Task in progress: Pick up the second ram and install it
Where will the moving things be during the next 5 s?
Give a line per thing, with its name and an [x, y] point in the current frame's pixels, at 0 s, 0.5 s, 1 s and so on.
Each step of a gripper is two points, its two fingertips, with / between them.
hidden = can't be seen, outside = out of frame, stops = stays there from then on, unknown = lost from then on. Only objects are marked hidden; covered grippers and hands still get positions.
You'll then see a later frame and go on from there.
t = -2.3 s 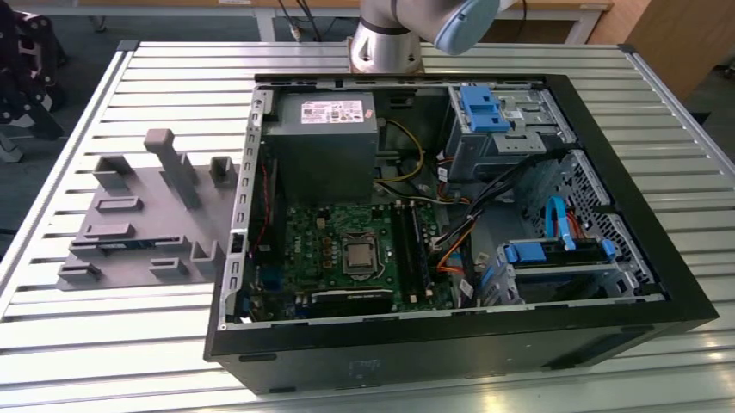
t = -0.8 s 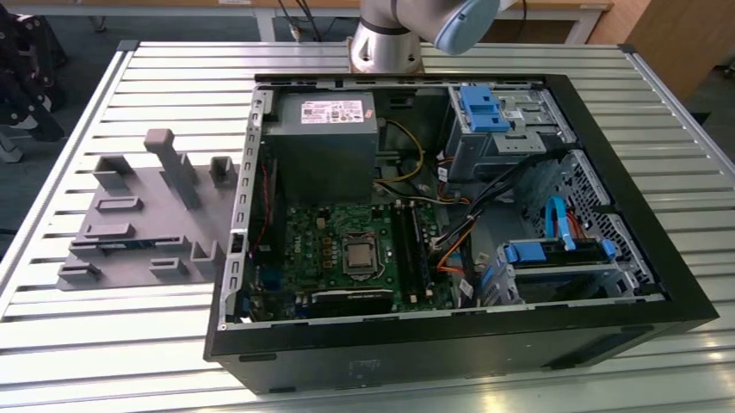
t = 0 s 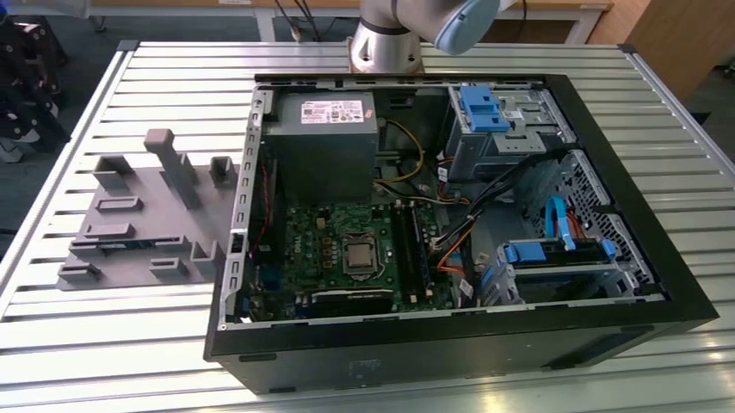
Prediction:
gripper: [63, 144]/[56, 154] [67, 147]/[60, 157] [71, 148]/[65, 158] [74, 152]/[67, 163] [77, 154]/[68, 170] [79, 159]/[70, 174] [82, 163]/[73, 179] [83, 168]/[74, 183] [85, 172]/[76, 188] stops

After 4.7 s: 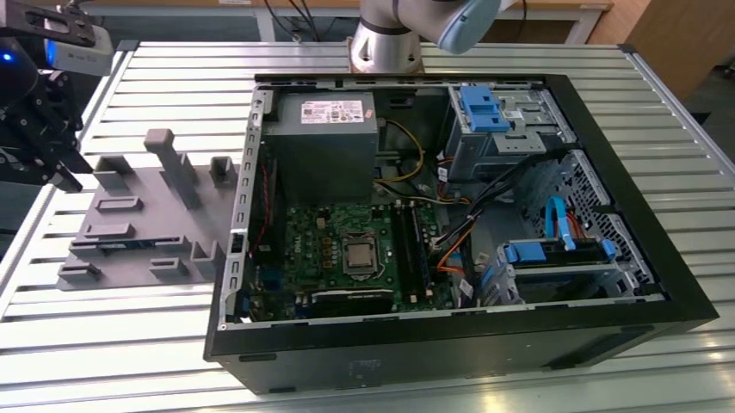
gripper: [86, 175]/[77, 191] [86, 175]/[77, 191] [87, 177]/[79, 193] [88, 180]/[79, 195] [89, 182]/[81, 198] [91, 185]/[84, 201] [94, 188]/[86, 203] [96, 191]/[89, 206] [99, 193]/[91, 209] [101, 196]/[94, 211] [103, 199]/[96, 214]

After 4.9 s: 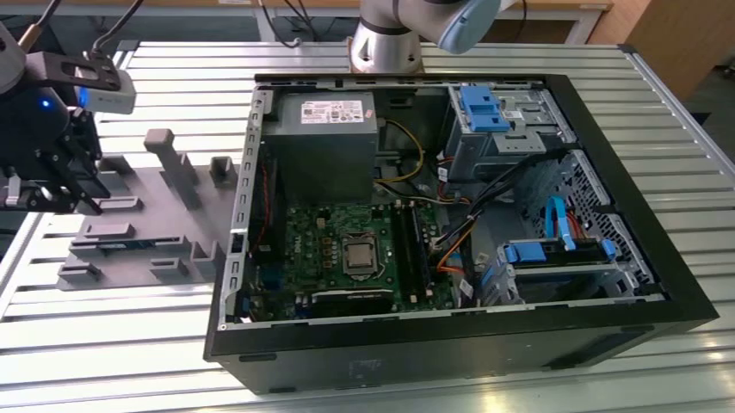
gripper: [103, 198]/[96, 214] [105, 201]/[98, 216] [107, 203]/[100, 219] [109, 206]/[102, 221] [109, 207]/[103, 222] [110, 209]/[103, 224] [109, 210]/[103, 225] [109, 213]/[103, 227] [110, 216]/[104, 231] [112, 219]/[106, 234] [114, 222]/[109, 236]

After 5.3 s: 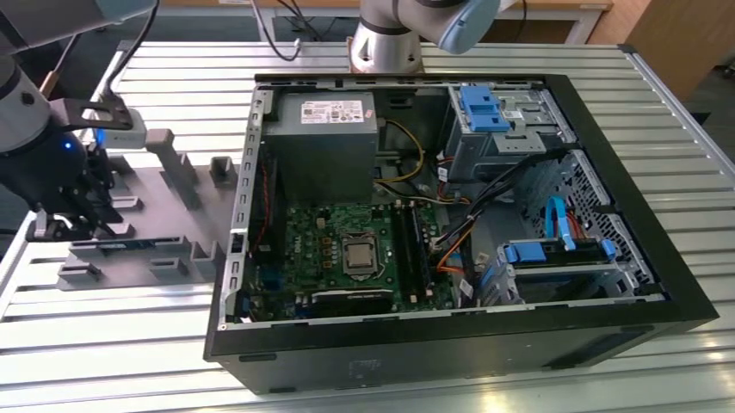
gripper: [116, 223]/[110, 238] [118, 225]/[113, 240] [120, 227]/[115, 242] [121, 229]/[116, 244] [123, 231]/[118, 245] [123, 231]/[118, 245] [123, 231]/[118, 246] [125, 232]/[120, 247] [127, 234]/[122, 249] [128, 236]/[123, 250] [128, 240]/[125, 249]

